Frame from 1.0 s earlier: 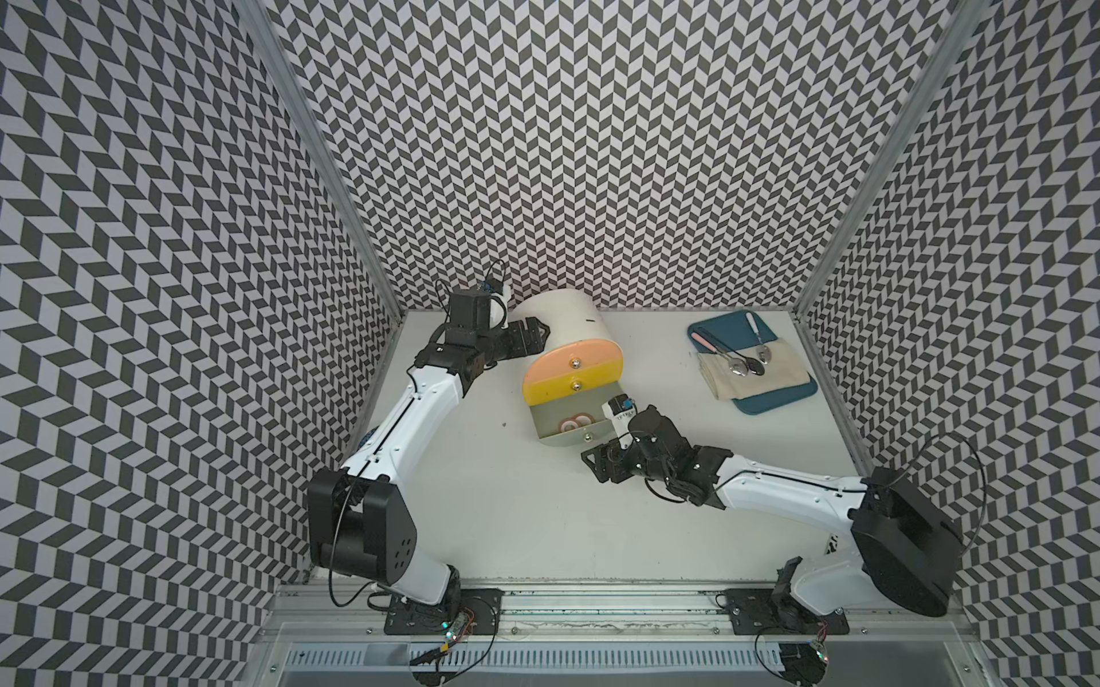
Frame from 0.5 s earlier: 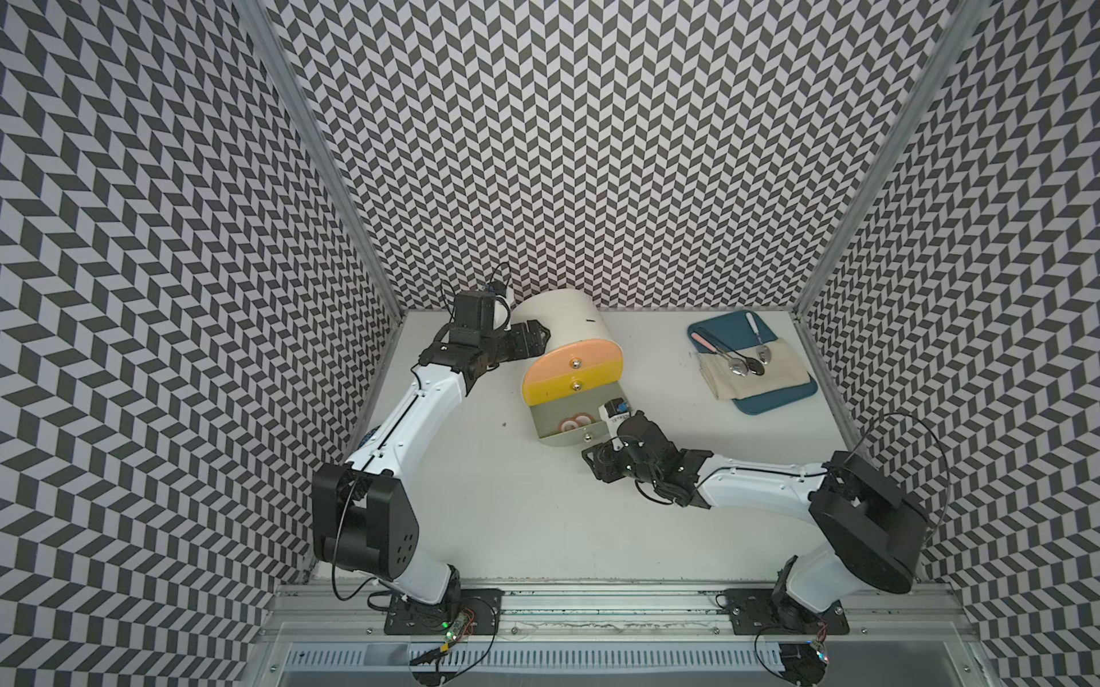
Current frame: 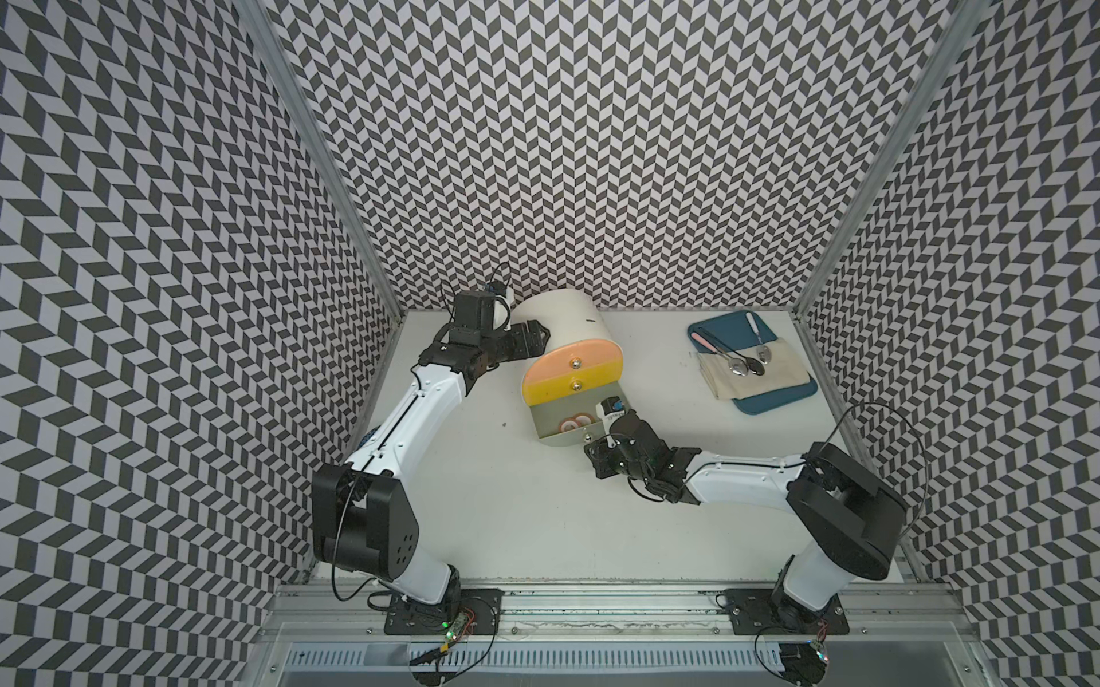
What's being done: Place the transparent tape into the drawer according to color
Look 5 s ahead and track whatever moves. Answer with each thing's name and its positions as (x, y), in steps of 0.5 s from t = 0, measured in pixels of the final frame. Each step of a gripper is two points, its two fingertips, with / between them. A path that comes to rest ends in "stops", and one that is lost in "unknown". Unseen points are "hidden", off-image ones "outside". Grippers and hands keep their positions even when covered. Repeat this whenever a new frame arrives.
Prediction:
grey-green drawer: (577, 417) (574, 410) (572, 407) (571, 405) (571, 405) (571, 405) (570, 401) stops
robot's left gripper: (517, 339)/(549, 334) (516, 339)/(548, 334) (516, 340)/(548, 335) (515, 343)/(548, 338) (515, 343)/(548, 339) (515, 343)/(547, 339) (513, 346)/(545, 342) (513, 348)/(545, 344) (512, 349)/(545, 345) (512, 349)/(545, 345) (480, 341)/(521, 335)
robot's right gripper: (584, 450)/(592, 447) (580, 439)/(586, 437) (580, 425)/(586, 424) (581, 418)/(587, 417) (585, 436)/(592, 434) (577, 430)/(584, 429) (576, 416)/(581, 416) (577, 411)/(582, 411) (575, 404)/(580, 404) (575, 402)/(582, 402) (583, 408)/(620, 401)

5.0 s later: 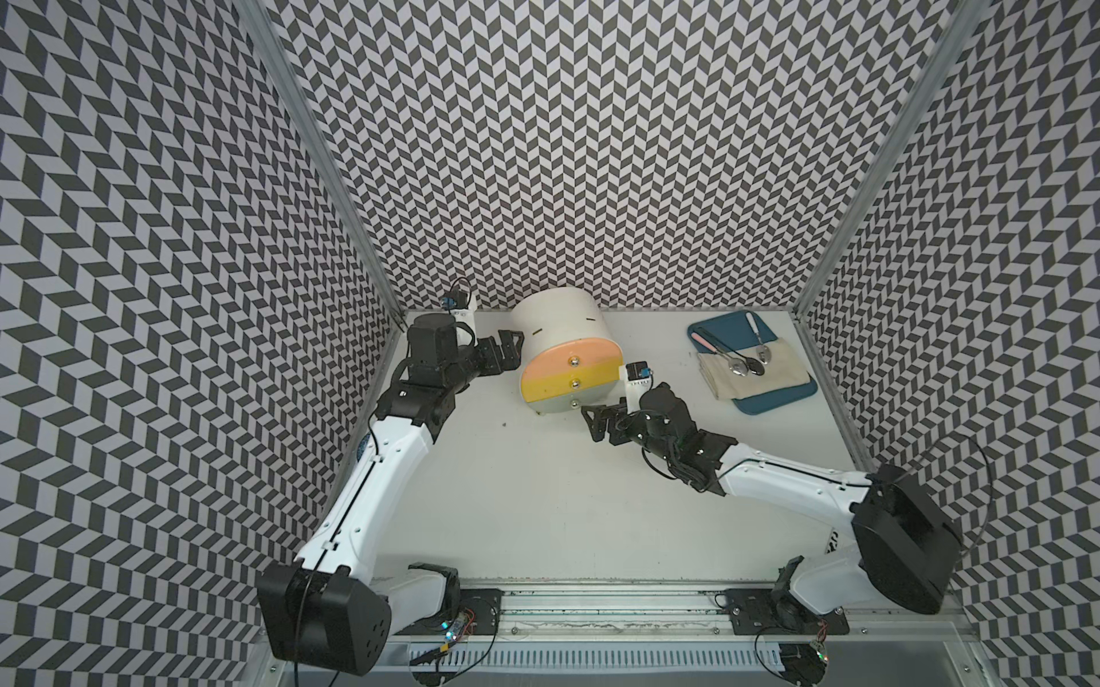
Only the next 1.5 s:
robot's left gripper: (480, 341)/(521, 335) (440, 385)/(484, 377) (446, 385)/(489, 383) (447, 389)/(489, 390)
robot's right gripper: (583, 408)/(620, 401) (664, 371)/(708, 370) (722, 399)/(767, 405) (735, 405)/(781, 413)

